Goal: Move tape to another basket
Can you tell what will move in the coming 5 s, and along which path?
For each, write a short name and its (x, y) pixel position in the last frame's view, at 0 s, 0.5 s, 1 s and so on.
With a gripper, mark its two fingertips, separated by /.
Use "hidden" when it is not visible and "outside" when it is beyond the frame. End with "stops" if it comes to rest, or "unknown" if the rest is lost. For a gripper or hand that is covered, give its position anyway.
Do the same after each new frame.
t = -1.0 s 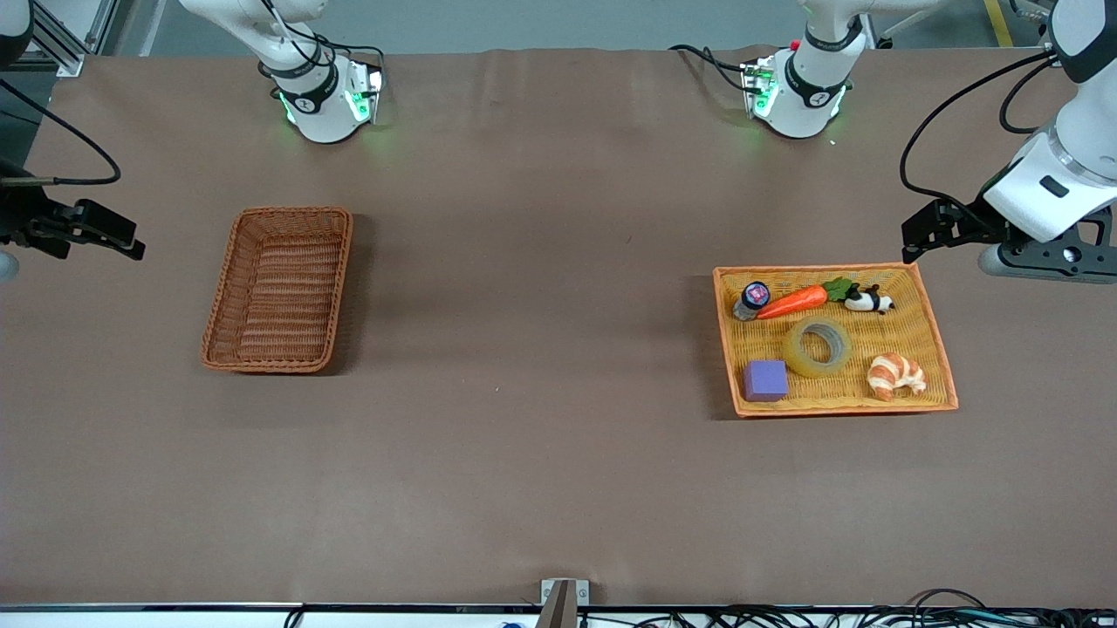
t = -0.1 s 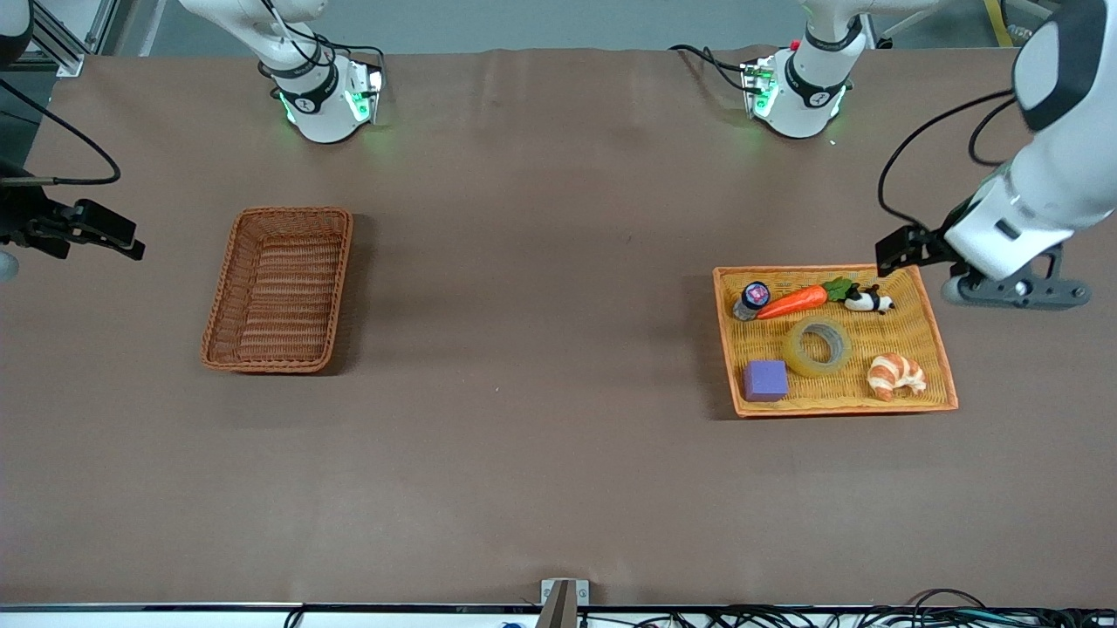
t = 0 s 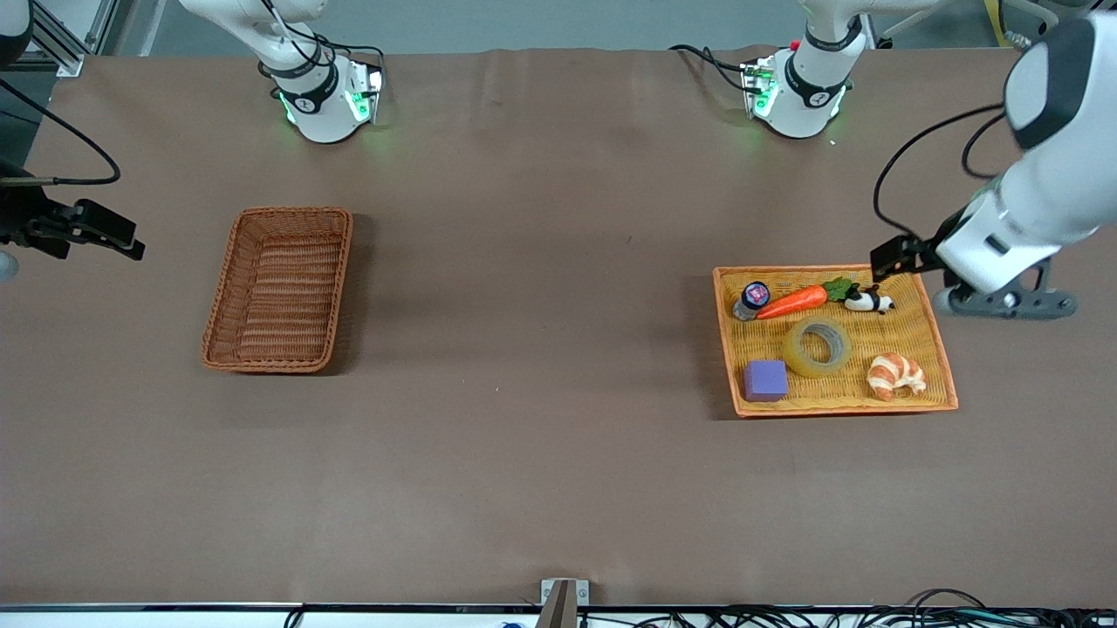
yellow tape roll: (815, 347) (815, 347) (815, 347) (815, 347) (805, 343) (793, 339) (714, 318) (608, 295) (546, 308) (513, 311) (515, 316)
robot's left gripper: (876, 279)/(941, 282) (851, 339)/(906, 339) (831, 360)/(880, 359) (821, 350)/(858, 349) (836, 350)/(846, 349) (855, 342)/(867, 342) (735, 321)/(747, 322) (623, 294)/(634, 293) (558, 302)/(568, 301) (521, 307)/(542, 305) (553, 326)/(601, 321)
robot's right gripper: (69, 252)/(138, 253) (69, 252)/(138, 253) (70, 252)/(138, 253) (70, 252)/(138, 253) (70, 252)/(138, 253) (70, 252)/(138, 253) (70, 252)/(138, 253) (70, 252)/(138, 253) (70, 252)/(138, 253) (70, 252)/(138, 253) (100, 258)/(169, 256)

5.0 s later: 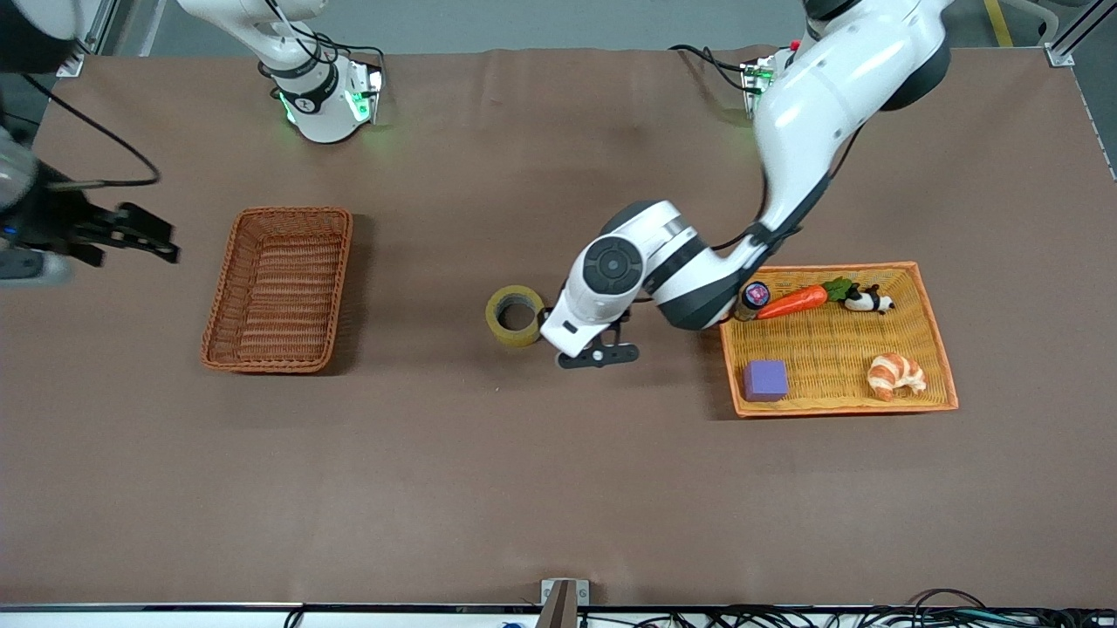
yellow tape roll: (515, 316) (515, 316) (515, 316) (515, 316) (515, 316) (469, 315) (386, 313) (262, 297) (262, 288) (284, 288) (286, 288)
robot's left gripper: (555, 326)/(604, 321) (641, 334)/(697, 336) (747, 349)/(809, 352) (863, 312)/(933, 314) (904, 248)/(976, 252) (912, 258)/(981, 264) (911, 267)/(980, 274) stops
robot's right gripper: (105, 260)/(173, 257) (328, 298)/(387, 294) (450, 314)/(499, 308) (468, 322)/(513, 315) (477, 325)/(506, 321) (478, 321)/(488, 320) (349, 312)/(361, 313) (221, 301)/(234, 300) (232, 289)/(243, 288) (251, 284)/(266, 283) (169, 290)/(222, 289)

